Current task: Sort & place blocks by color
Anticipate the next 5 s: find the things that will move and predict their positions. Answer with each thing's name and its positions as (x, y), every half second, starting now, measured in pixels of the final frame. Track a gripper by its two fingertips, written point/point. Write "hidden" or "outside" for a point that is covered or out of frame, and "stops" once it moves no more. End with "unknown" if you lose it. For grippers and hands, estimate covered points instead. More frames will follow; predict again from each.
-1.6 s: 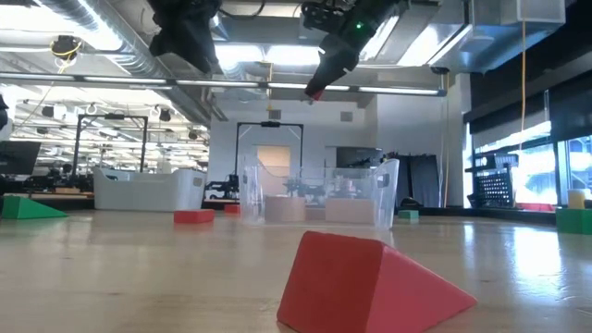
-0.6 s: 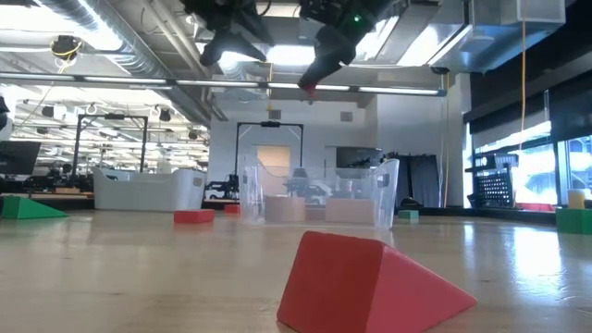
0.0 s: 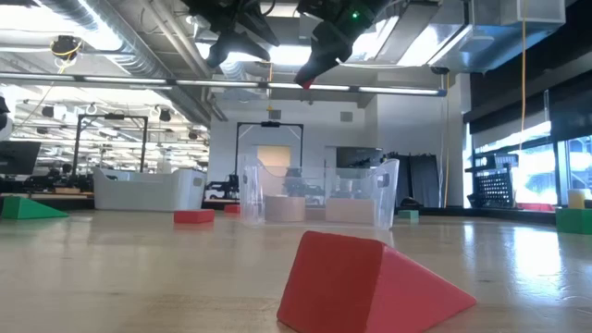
robot's left gripper: (272, 56)/(278, 44) (272, 56)/(278, 45) (271, 59)/(277, 48) (271, 59)/(277, 48) (270, 60)/(276, 49) (270, 60)/(276, 49) (264, 65)/(270, 56) (267, 60)/(269, 50) (264, 66)/(268, 57) (264, 66)/(268, 58) (270, 59)/(274, 52)

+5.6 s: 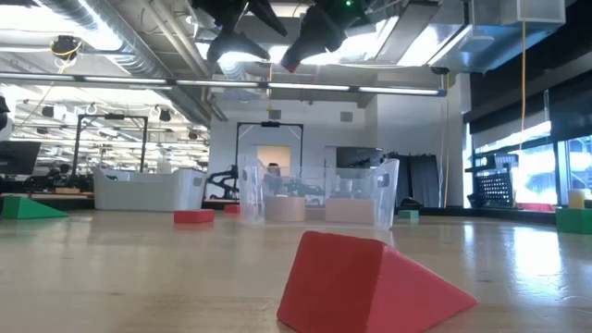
small red block: (291, 65) (290, 63) (285, 64) (277, 66) (269, 69) (243, 89) (205, 122) (167, 155) hidden hidden hidden
robot's left gripper: (272, 57)/(286, 35) (277, 62)/(292, 42) (282, 66)/(298, 47) (286, 61)/(294, 52) (277, 67)/(285, 59) (225, 96)/(234, 93) (171, 122)/(180, 123) (168, 155)/(177, 157) (165, 172)/(179, 175) (189, 145)/(202, 142) (189, 116)/(205, 109)
robot's right gripper: (283, 65)/(284, 63) (282, 62)/(283, 59) (281, 61)/(283, 58) (281, 62)/(283, 58) (283, 55)/(285, 51) (305, 32)/(309, 28) (327, 23)/(328, 29) (333, 22)/(332, 31) stops

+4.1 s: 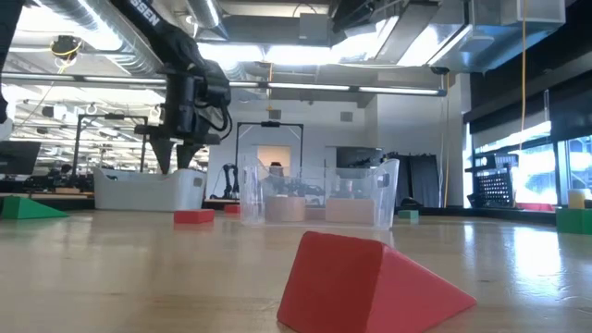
flat red rectangular block: (193, 216) (193, 216) (193, 216) (193, 216) (193, 216) (193, 216) (193, 216) (193, 216) (193, 216) (193, 216) (181, 216)
robot's left gripper: (168, 172)/(181, 175) (192, 135)/(205, 130) (187, 114)/(204, 106) (181, 136)/(205, 133) (188, 186)/(210, 188) (187, 190)/(179, 193) (180, 207)/(167, 216) (214, 178)/(207, 183) (214, 195)/(209, 201) (193, 204)/(188, 212) (167, 203)/(163, 212)

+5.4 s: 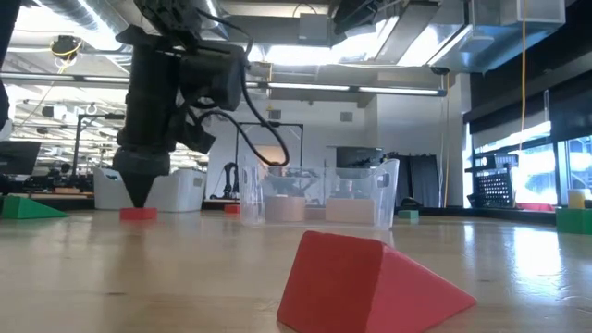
flat red rectangular block: (138, 214) (141, 214) (143, 214) (143, 214) (143, 214) (143, 214) (141, 214) (134, 214) (134, 214) (132, 214) (164, 189)
robot's left gripper: (141, 196)/(139, 207) (154, 168)/(172, 172) (165, 166)/(156, 171) (137, 200)/(113, 203) (163, 200)/(138, 203) (160, 201)/(135, 202) (158, 206)/(133, 207) (149, 218)/(123, 220) (149, 219)/(125, 221) (143, 219)/(127, 221) (162, 203)/(152, 205)

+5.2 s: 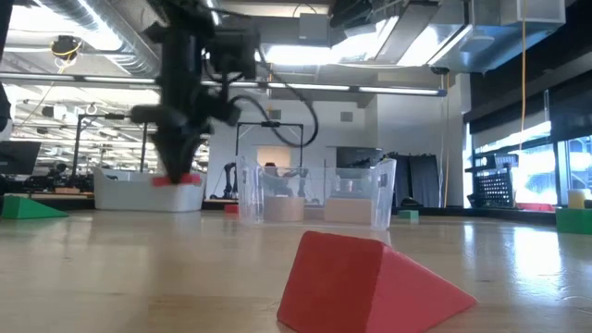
flat red rectangular block: (177, 179) (208, 132) (177, 155) (165, 176) (164, 180) hidden hidden hidden hidden hidden hidden
robot's left gripper: (185, 182)/(179, 183) (213, 133)/(214, 135) (179, 157)/(183, 157) (166, 182)/(172, 183) (163, 183)/(172, 184) (192, 165)/(202, 164) (236, 114)/(241, 112) (240, 97)/(244, 95) stops
robot's right gripper: (333, 15)/(331, 26) (333, 15)/(331, 26) (333, 15)/(331, 26) (333, 15)/(331, 26) (333, 15)/(331, 26) (333, 14)/(332, 27) (325, 68)/(329, 75) (352, 134)/(360, 136) (356, 180)/(362, 180) (356, 199)/(361, 199) (352, 192)/(355, 192)

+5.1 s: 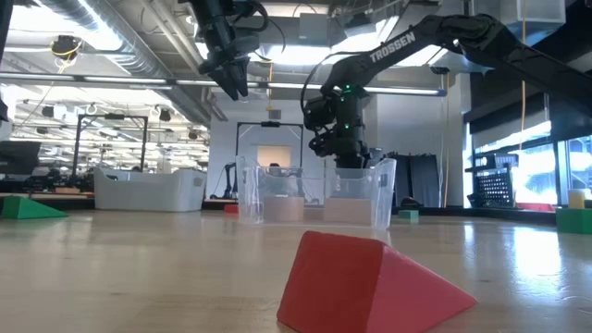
robot's left gripper: (237, 98)/(245, 95) (237, 98)/(245, 95) (237, 98)/(245, 95) (237, 98)/(245, 95) (237, 98)/(245, 95) (237, 98)/(245, 95) (237, 98)/(245, 95) (237, 98)/(245, 95) (238, 98)/(246, 95) (242, 97)/(250, 91) (242, 91)/(251, 84)
robot's right gripper: (353, 192)/(355, 192) (353, 192)/(355, 191) (350, 192)/(354, 191) (348, 192)/(356, 191) (357, 205)/(364, 203) (354, 205)/(361, 204) (352, 205)/(360, 205) (357, 217)/(364, 216) (358, 219)/(363, 218) (350, 206)/(355, 205) (343, 166)/(348, 164)

